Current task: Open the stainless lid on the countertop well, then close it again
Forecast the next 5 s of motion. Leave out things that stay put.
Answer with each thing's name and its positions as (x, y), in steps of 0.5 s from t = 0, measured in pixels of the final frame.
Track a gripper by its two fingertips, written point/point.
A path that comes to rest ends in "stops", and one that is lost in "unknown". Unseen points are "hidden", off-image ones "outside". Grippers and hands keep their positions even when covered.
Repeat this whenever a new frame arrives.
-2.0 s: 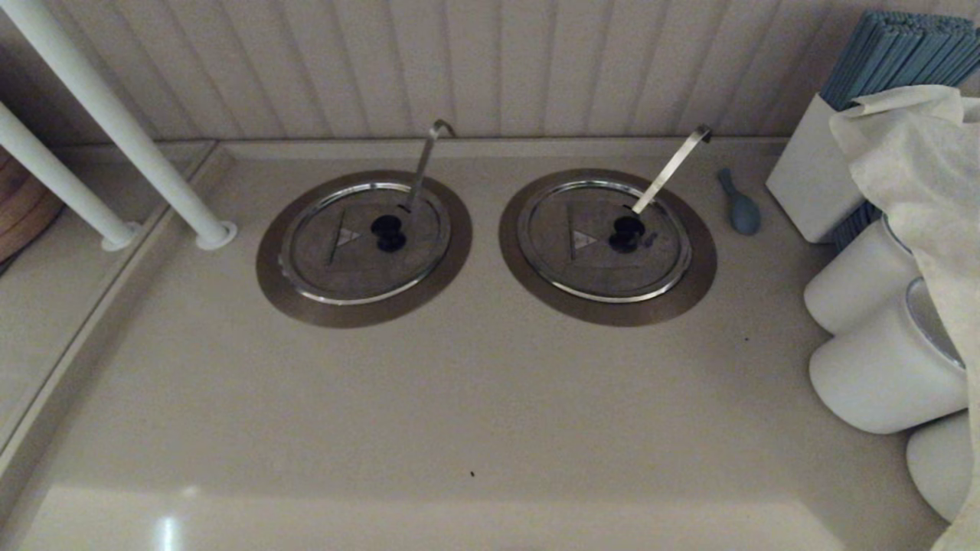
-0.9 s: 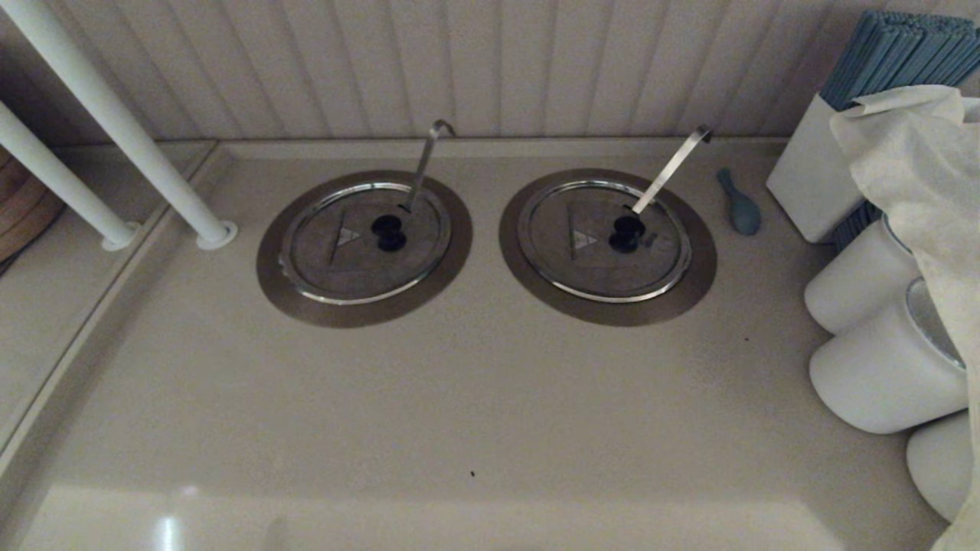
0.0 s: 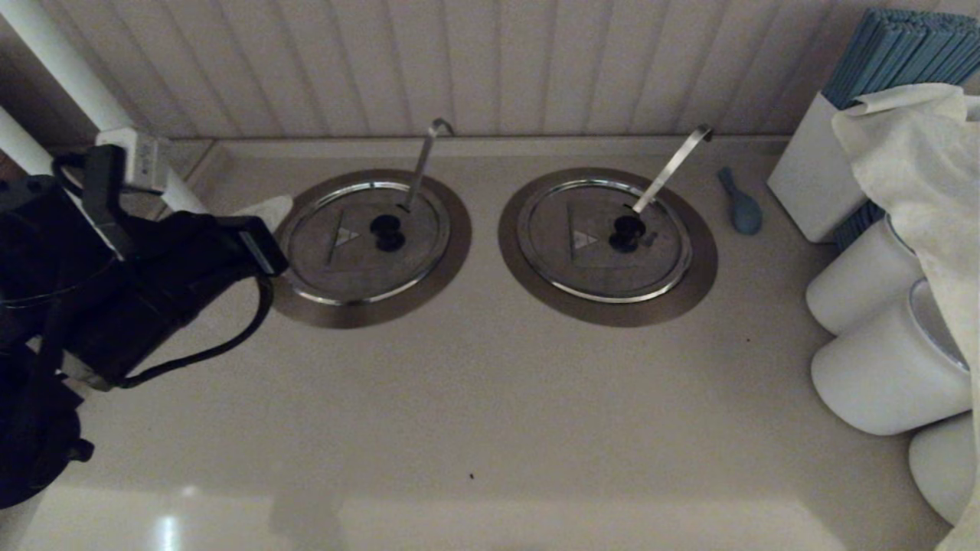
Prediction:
robot's left gripper: (281, 201)/(283, 201) (337, 236)/(339, 236) (349, 231)/(364, 232) (340, 229)/(388, 231) (336, 226)/(395, 224) (341, 231)/(403, 229) (341, 228)/(404, 225) (343, 229)/(406, 225) (344, 231)/(407, 228) (333, 229)/(396, 223) (327, 234)/(390, 228)

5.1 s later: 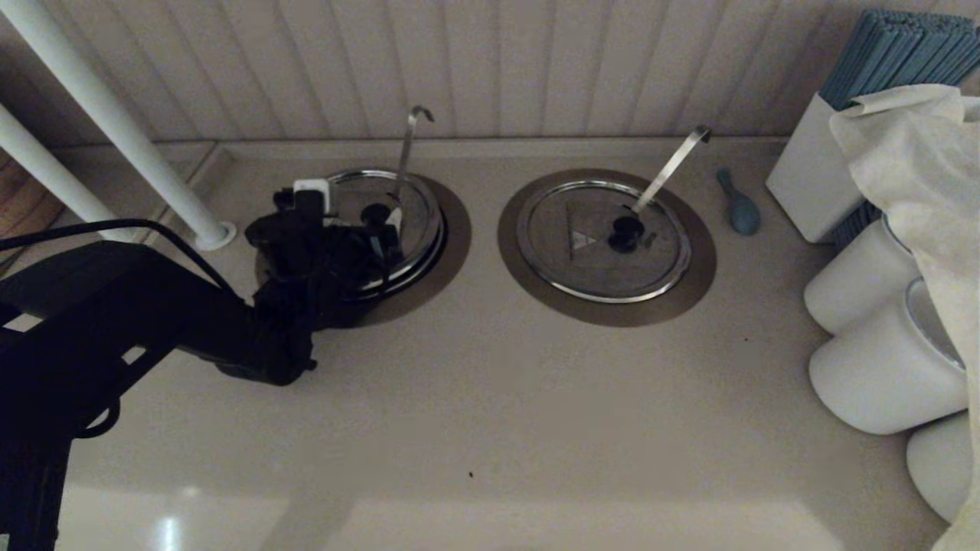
steel ladle with hooked handle: (401, 175) (411, 180) (421, 187) (419, 184) stops
robot's left gripper: (333, 243)/(395, 238) (352, 260)/(413, 257) (362, 270)/(422, 270) (347, 252)/(409, 248) (339, 245)/(403, 243) (334, 237)/(400, 236) (324, 230)/(391, 228) (314, 217)/(383, 214) (300, 206)/(371, 202) (280, 196)/(353, 191) (252, 185)/(328, 181)

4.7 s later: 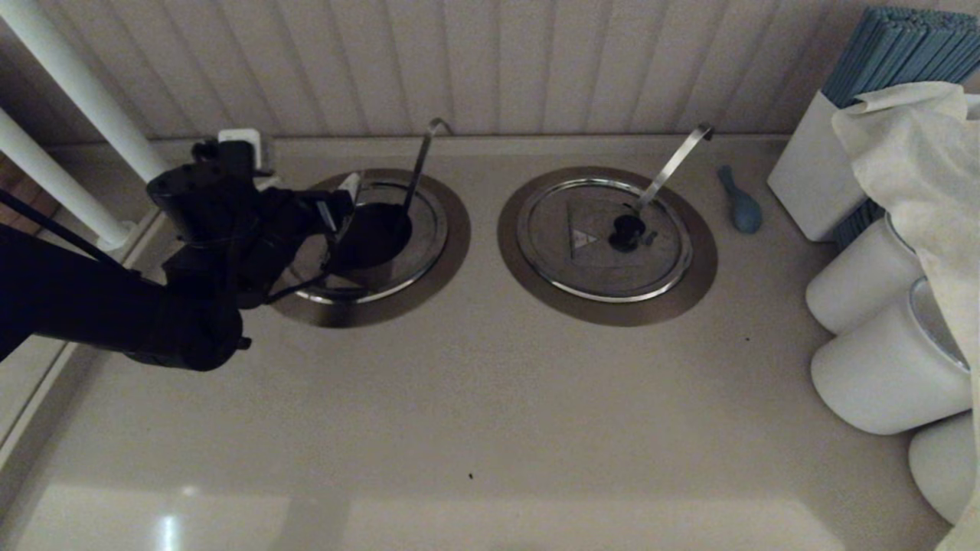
steel ladle with hooked handle: (415, 182) (414, 182) (413, 182) (413, 182) (413, 182) (413, 182) (413, 182) (413, 182) (412, 181) (399, 176) (382, 162)
robot's left gripper: (271, 192)/(344, 187) (234, 180)/(313, 179) (175, 161)/(262, 165) (165, 142)/(255, 142) (309, 170)/(381, 168) (347, 171)/(413, 171) (366, 176)/(427, 177) (376, 178)/(433, 176) (381, 178)/(429, 172) (407, 181)/(413, 180) (396, 157)/(400, 156)

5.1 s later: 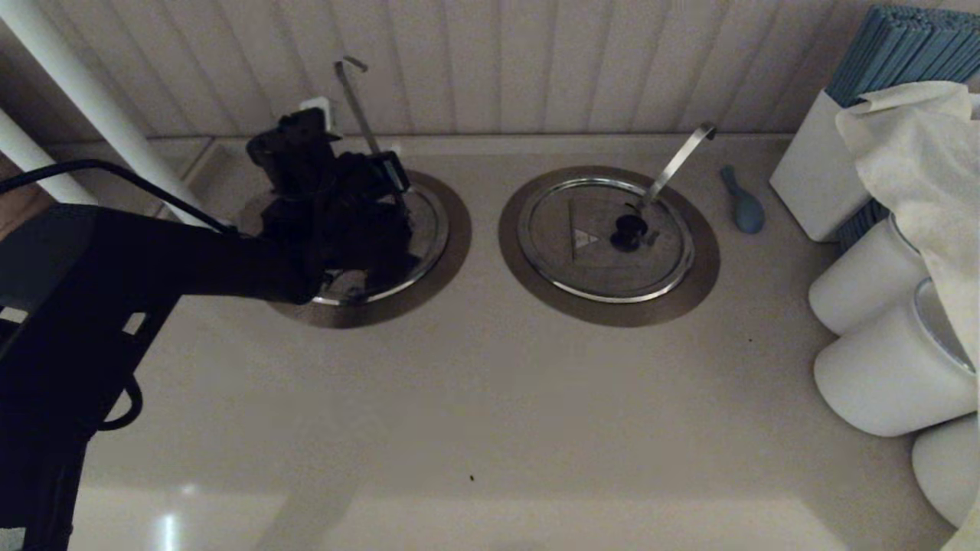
steel ladle with hooked handle: (378, 158) (372, 155) (364, 173) (362, 177) (359, 165) (342, 190) (349, 183) (362, 178) (354, 187) (352, 189) (362, 183)
robot's left gripper: (392, 149)/(396, 148) (391, 148)/(395, 147) (382, 168)/(386, 169) (374, 168)/(378, 169) (379, 158)/(383, 158) (363, 180)/(367, 180) (356, 167)/(360, 168) (377, 164)/(381, 164) (372, 189)/(376, 190) (357, 187)/(362, 188) (376, 181)/(380, 181)

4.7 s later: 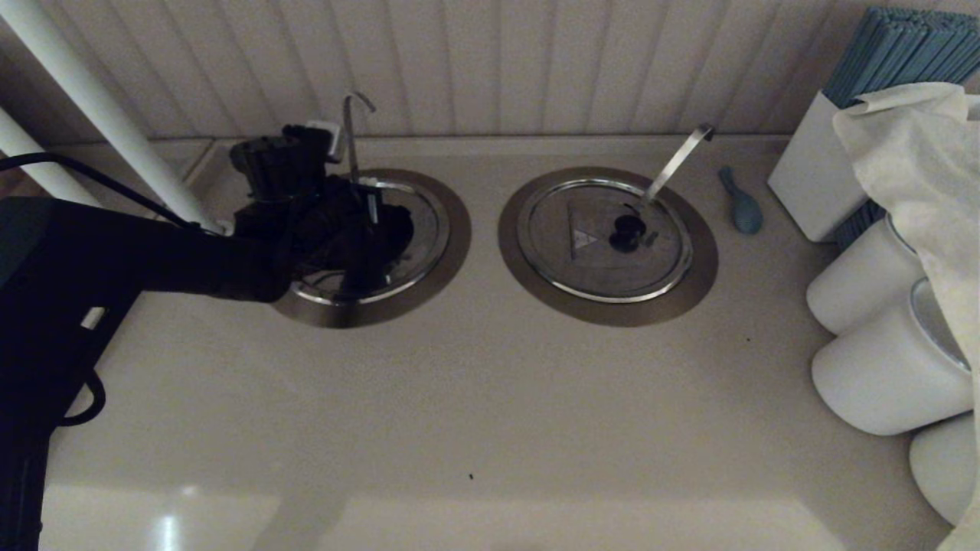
steel ladle with hooked handle: (355, 185) (367, 182) (379, 178) (388, 176) (393, 176) (397, 177) stops
robot's left gripper: (363, 182)/(367, 182) (386, 179)/(390, 179) (397, 184)/(401, 184) (399, 181)/(403, 182) (405, 182)/(409, 183) (408, 182)/(411, 182) (392, 180)/(431, 181) (391, 179)/(445, 180) (375, 181)/(436, 184) (299, 162)/(370, 166) (228, 176)/(300, 136)

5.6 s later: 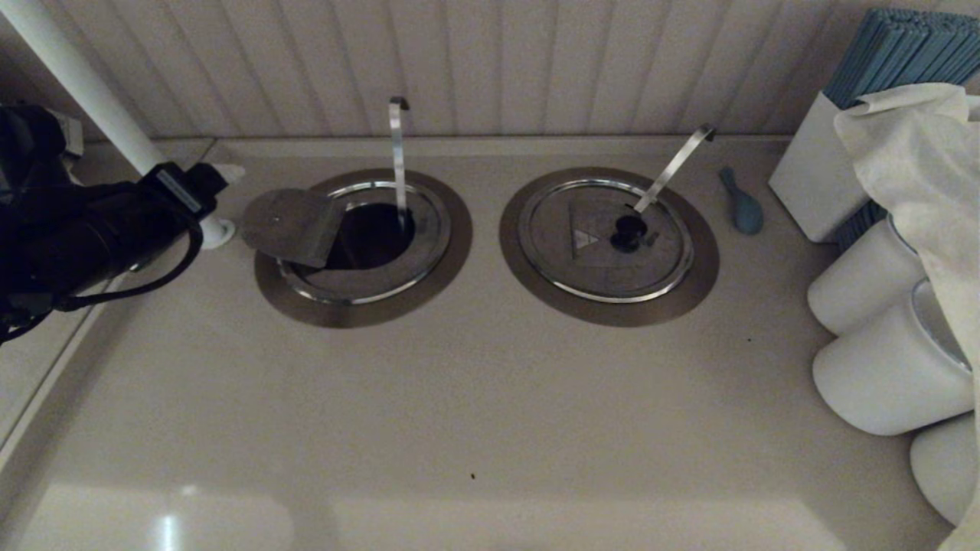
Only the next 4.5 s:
robot's left gripper: (178, 227)/(242, 176) (217, 235)/(269, 191) (233, 249)/(284, 208) (233, 233)/(283, 192) (233, 230)/(283, 189) (233, 228)/(283, 186) (235, 233)/(285, 192) (242, 233)/(291, 193) (254, 226)/(302, 185) (274, 207)/(320, 160)

